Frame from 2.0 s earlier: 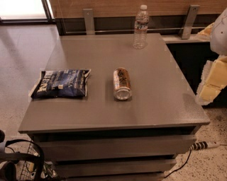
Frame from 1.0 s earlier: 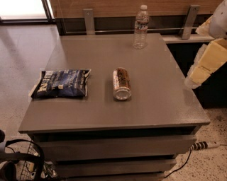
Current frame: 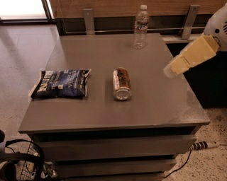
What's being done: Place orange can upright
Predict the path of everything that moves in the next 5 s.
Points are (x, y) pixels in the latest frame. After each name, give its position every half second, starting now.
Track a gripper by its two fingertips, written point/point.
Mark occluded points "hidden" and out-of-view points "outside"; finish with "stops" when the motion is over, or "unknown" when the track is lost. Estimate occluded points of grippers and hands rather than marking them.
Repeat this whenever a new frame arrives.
robot gripper: (167, 74)/(204, 36) (150, 61)/(195, 34) (133, 58)/(185, 40) (119, 61)/(173, 49) (108, 68)/(161, 59) (104, 72)/(156, 65) (100, 76)/(152, 68) (94, 77)/(145, 69) (93, 80)/(143, 72) (99, 81)/(148, 77) (107, 81)/(157, 80)

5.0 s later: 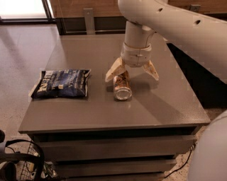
orange can: (122, 84) (122, 84) (122, 84) (122, 84) (120, 85) (117, 86) (116, 86) (118, 85) (127, 78) (140, 65) (153, 46)
robot gripper: (107, 81)/(157, 80) (102, 81)/(154, 78) (97, 82)/(150, 77) (92, 83)/(145, 77) (99, 85)/(135, 80) (106, 86)/(127, 83) (106, 86)/(126, 83) (107, 85)/(127, 82) (118, 77)/(135, 74) (131, 63)/(144, 61) (145, 43)/(150, 41)

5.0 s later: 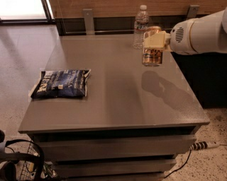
orange can: (153, 46) (151, 36) (145, 37) (139, 40) (132, 45) (126, 49) (121, 57) (120, 64) (118, 71) (119, 78) (121, 81)
robot gripper: (145, 43)/(150, 41) (143, 34)/(148, 32) (137, 39)/(145, 31) (132, 45)/(141, 33) (126, 50)/(135, 39) (120, 55)/(129, 44) (116, 63)/(125, 52) (115, 70)/(123, 59) (113, 77)/(121, 66) (114, 83)/(123, 72) (116, 87)/(125, 76)

